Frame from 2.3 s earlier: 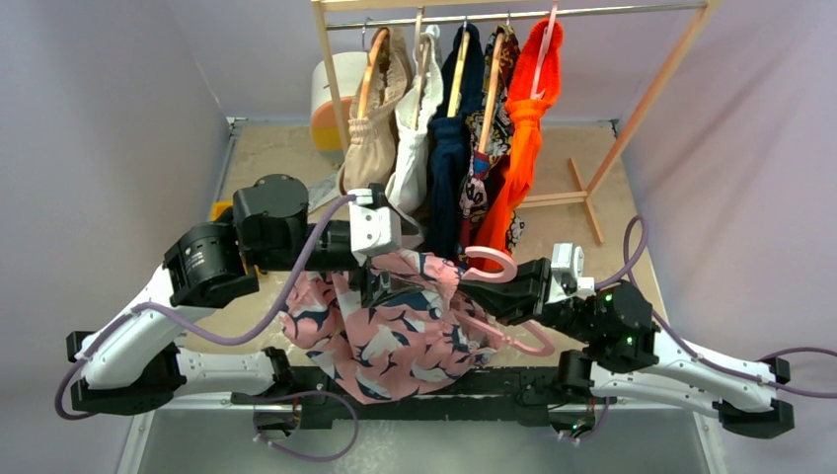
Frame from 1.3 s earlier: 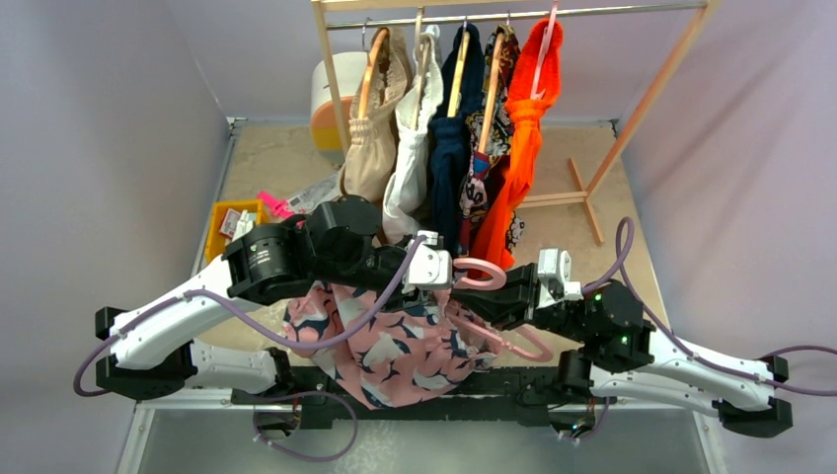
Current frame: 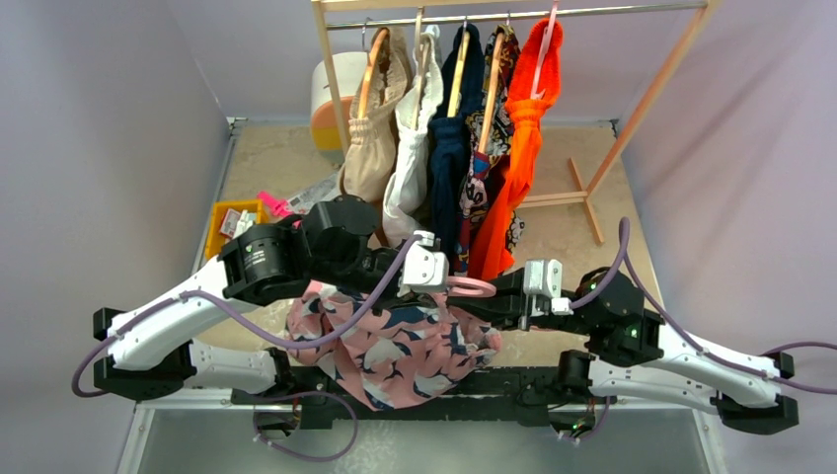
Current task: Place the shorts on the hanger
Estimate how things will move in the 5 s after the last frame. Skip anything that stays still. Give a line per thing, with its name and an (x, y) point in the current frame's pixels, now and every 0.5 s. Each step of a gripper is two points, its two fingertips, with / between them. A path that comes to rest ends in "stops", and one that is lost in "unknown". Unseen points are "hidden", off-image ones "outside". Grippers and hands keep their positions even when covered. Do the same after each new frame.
pink shark-print shorts: (391, 338) (389, 337) (383, 333) (362, 320) (340, 308) (341, 308) (341, 311) (354, 303) (368, 294) (383, 286) (374, 303)
pink plastic hanger: (443, 306) (434, 300) (412, 281) (383, 256) (352, 237) (353, 233) (358, 238) (354, 232) (349, 226) (346, 223) (358, 247)
robot's left gripper: (440, 301)/(439, 301) (434, 297)/(434, 298) (416, 282)/(416, 282) (346, 263)/(346, 264) (321, 239)/(322, 240) (325, 251)/(325, 252) (330, 251)/(330, 252) (326, 251)/(327, 252) (346, 259)/(347, 260) (313, 244)/(313, 245) (323, 266)/(323, 267)
robot's right gripper: (439, 297)/(439, 296) (434, 296)/(434, 294) (432, 298)/(435, 282) (468, 275)/(477, 248) (440, 243)/(456, 231) (447, 253)/(462, 246) (417, 274)/(432, 268) (420, 272)/(428, 270) (450, 260)/(450, 260) (490, 197)/(490, 197) (458, 213)/(458, 213)

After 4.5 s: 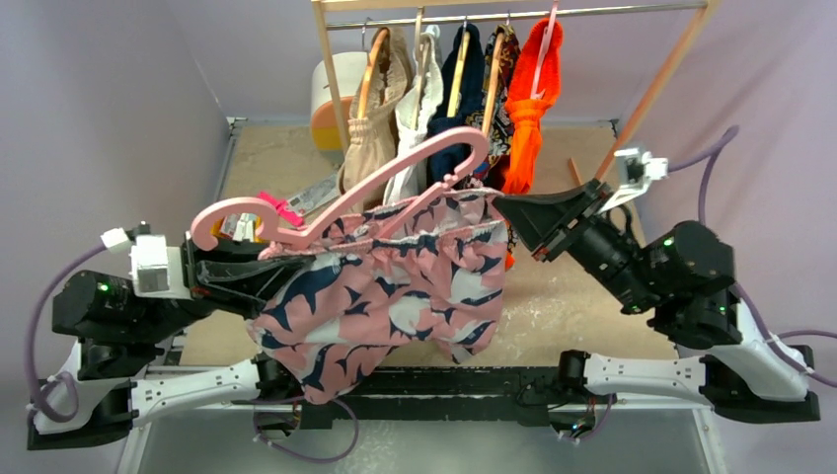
pink shark-print shorts: (385, 287) (373, 304) (376, 309) (387, 304) (399, 300) (406, 288) (414, 278) (414, 279) (409, 293) (400, 314) (399, 328)
pink plastic hanger: (348, 227) (359, 249) (371, 259) (383, 260) (395, 261) (392, 254) (388, 249) (381, 252) (374, 261) (380, 282) (390, 295)
robot's left gripper: (315, 246)/(315, 247) (324, 266)/(324, 267) (337, 276)/(338, 276) (358, 280)/(358, 281) (386, 273)/(386, 274) (369, 257)/(370, 258) (385, 258)/(386, 259) (377, 261)/(377, 262) (364, 269)/(364, 269) (368, 294)/(368, 294) (383, 307)/(383, 308)
robot's right gripper: (489, 199)/(489, 199) (460, 212)/(460, 212) (494, 204)/(494, 204) (490, 205)/(490, 205) (425, 210)/(425, 210) (415, 200)/(415, 200) (373, 226)/(373, 225) (422, 229)/(432, 205) (491, 209)/(504, 188) (411, 246)/(424, 221) (402, 292)/(404, 261)

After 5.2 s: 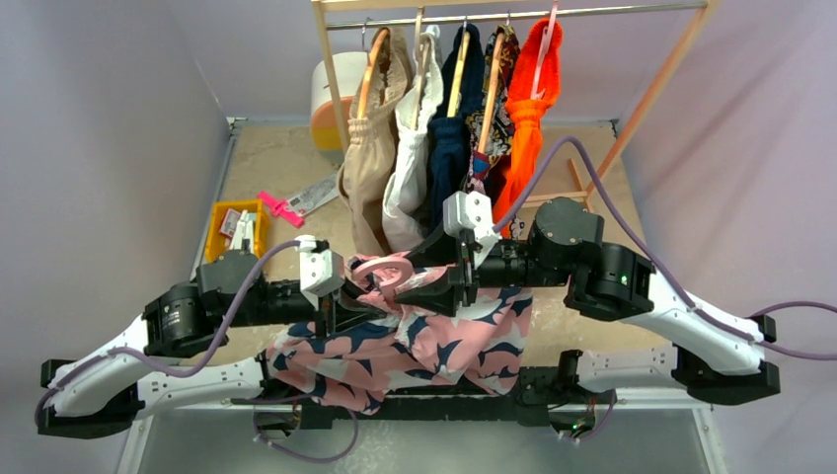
pink shark-print shorts: (403, 330) (408, 330) (408, 331) (413, 336) (418, 316) (421, 316) (429, 321) (424, 328) stops
pink plastic hanger: (395, 297) (400, 300) (400, 301) (412, 297) (426, 277) (436, 279) (452, 285) (436, 285) (433, 290) stops
robot's left gripper: (390, 308)/(390, 309) (396, 309)/(396, 310) (396, 310)/(396, 310) (390, 296)/(392, 314) (335, 253)/(344, 289) (273, 214)/(284, 259) (378, 224)/(389, 266) (396, 226)/(402, 271) (423, 258)/(425, 294) (428, 278)/(428, 294) (428, 290)/(428, 290)
robot's right gripper: (394, 299)/(394, 270) (385, 297)/(385, 288) (388, 300)/(388, 293) (399, 290)/(399, 289) (429, 259)/(429, 258) (441, 257)/(441, 256) (473, 269)/(473, 269) (440, 269)/(440, 269) (433, 276)/(433, 275) (423, 275)/(423, 274) (421, 279)/(421, 278)

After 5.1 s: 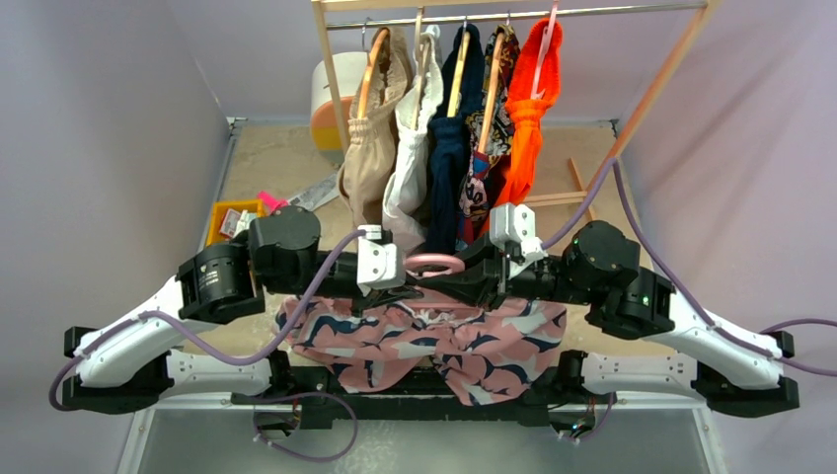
pink shark-print shorts: (422, 334) (410, 319) (398, 313) (389, 314) (390, 314) (391, 317) (397, 320) (403, 323) (409, 325) (416, 326) (426, 318)
pink plastic hanger: (426, 292) (394, 280) (378, 275) (375, 275) (373, 272) (378, 273) (386, 276) (395, 279) (403, 282) (412, 282) (421, 268)
robot's left gripper: (426, 289)/(426, 289) (386, 277)/(386, 277) (372, 275)/(372, 275) (368, 273)/(368, 273) (369, 271)/(369, 271) (373, 272)/(373, 272) (380, 275)/(380, 275) (400, 287)/(400, 287) (410, 291)/(410, 291) (410, 289)/(410, 289) (407, 272)/(409, 298)
robot's right gripper: (419, 281)/(419, 276) (450, 266)/(459, 237) (456, 252)/(470, 228) (475, 241)/(476, 239) (472, 246)/(484, 222) (441, 257)/(450, 236) (437, 253)/(445, 223) (398, 292)/(399, 263) (393, 284)/(393, 271) (394, 283)/(394, 277) (399, 275)/(399, 274)

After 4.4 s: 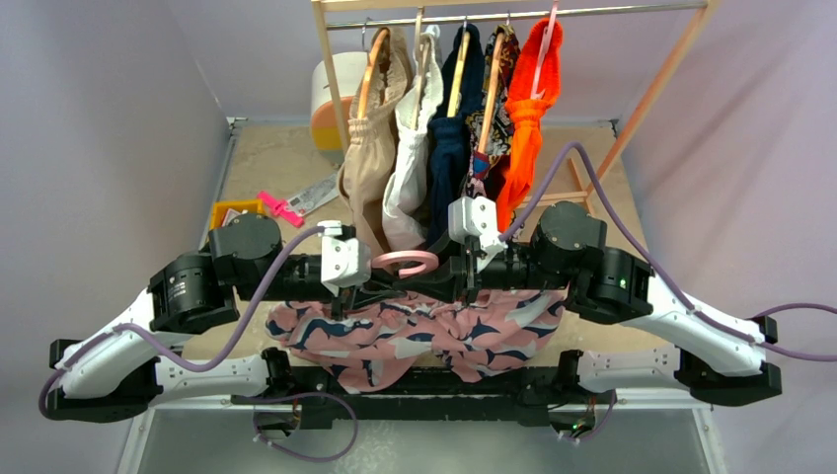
pink shark-print shorts: (415, 327) (424, 319) (434, 310) (413, 259) (413, 286) (424, 308) (459, 317) (494, 327) (521, 333) (512, 332) (504, 331)
pink plastic hanger: (411, 284) (420, 270) (429, 256) (449, 217) (450, 234) (459, 247) (483, 253) (508, 260) (529, 262) (522, 265) (517, 266)
robot's left gripper: (409, 289)/(409, 289) (409, 280)/(410, 294) (313, 216)/(324, 271) (140, 178)/(154, 245) (186, 173)/(203, 235) (193, 173)/(211, 236) (356, 201)/(372, 252) (382, 184)/(404, 228) (398, 180)/(424, 218) (423, 179)/(449, 214) (488, 157)/(513, 176)
robot's right gripper: (394, 283)/(394, 276) (396, 279)/(396, 277) (411, 239)/(411, 238) (454, 215)/(454, 213) (496, 197)/(497, 195) (409, 253)/(409, 252) (458, 249)/(459, 248) (497, 239)/(497, 238) (523, 236)/(524, 236) (538, 226)/(538, 225) (503, 243)/(504, 242)

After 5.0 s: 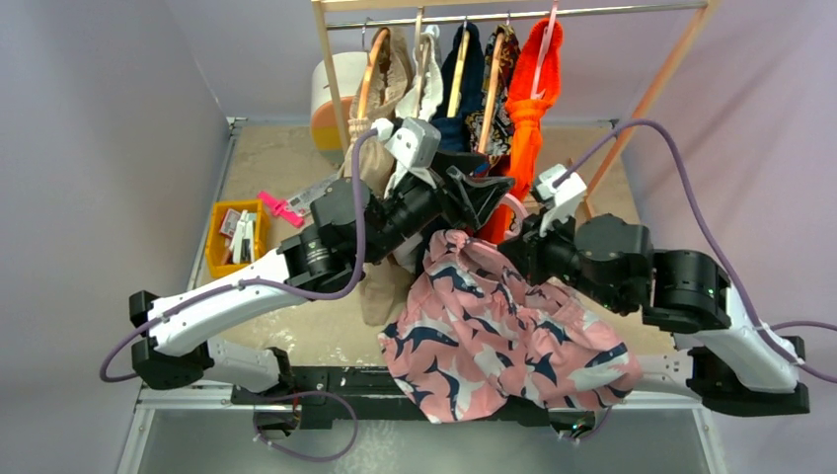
pink shark-print shorts: (504, 331) (514, 325) (523, 319) (524, 315) (522, 313) (515, 312) (517, 312) (518, 312) (518, 312) (518, 312) (523, 318)
pink plastic hanger: (517, 266) (540, 262) (560, 259) (562, 255) (558, 255) (544, 255) (549, 256) (551, 257) (551, 257) (551, 257) (555, 262)
orange shorts on hanger: (519, 152) (522, 145) (524, 138) (521, 134) (525, 144) (522, 148) (523, 146) (526, 145) (521, 145) (520, 145) (514, 146)
robot's left gripper: (488, 158)/(512, 176) (536, 110)/(557, 119) (562, 127)/(575, 129) (528, 130)/(543, 131) (450, 100)/(480, 112) (289, 104)/(335, 105) (281, 93)/(317, 86) (296, 94)/(328, 88) (299, 91)/(331, 88) (328, 96)/(348, 96) (328, 99)/(334, 99)
robot's right gripper: (503, 243)/(504, 242) (530, 234)/(531, 233) (554, 236)/(555, 235) (554, 233)/(555, 233) (551, 233)/(552, 232) (535, 234)/(536, 233) (537, 234)/(538, 234) (544, 236)/(545, 235) (543, 236)/(544, 235) (542, 238)/(543, 237) (548, 246)/(549, 245)

